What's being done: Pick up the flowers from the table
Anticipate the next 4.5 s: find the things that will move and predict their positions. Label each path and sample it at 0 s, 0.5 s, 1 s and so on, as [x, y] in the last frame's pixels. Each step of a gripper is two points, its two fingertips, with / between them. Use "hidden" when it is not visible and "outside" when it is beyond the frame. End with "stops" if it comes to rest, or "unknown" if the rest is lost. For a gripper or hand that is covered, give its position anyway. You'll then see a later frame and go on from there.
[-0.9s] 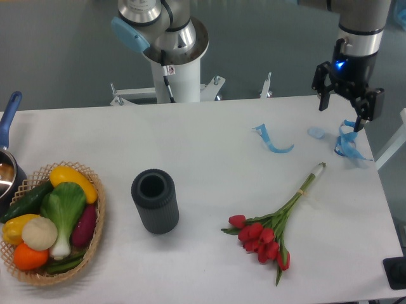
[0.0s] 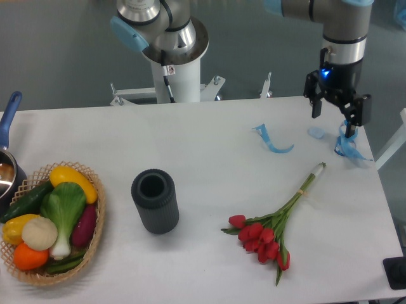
bouquet of red tulips: [272, 226] [272, 226] [272, 226] [272, 226] [272, 226] [272, 226] [272, 226] [269, 226] [271, 226] [255, 222]
gripper: [348, 135]/[317, 117] [329, 153]/[297, 136] [304, 184]/[273, 166] [299, 204]/[268, 187] [297, 210]/[267, 192] [299, 215]/[270, 197] [293, 214]/[269, 199] [289, 211]/[279, 205] [287, 210]/[282, 206] [283, 207]/[276, 204]

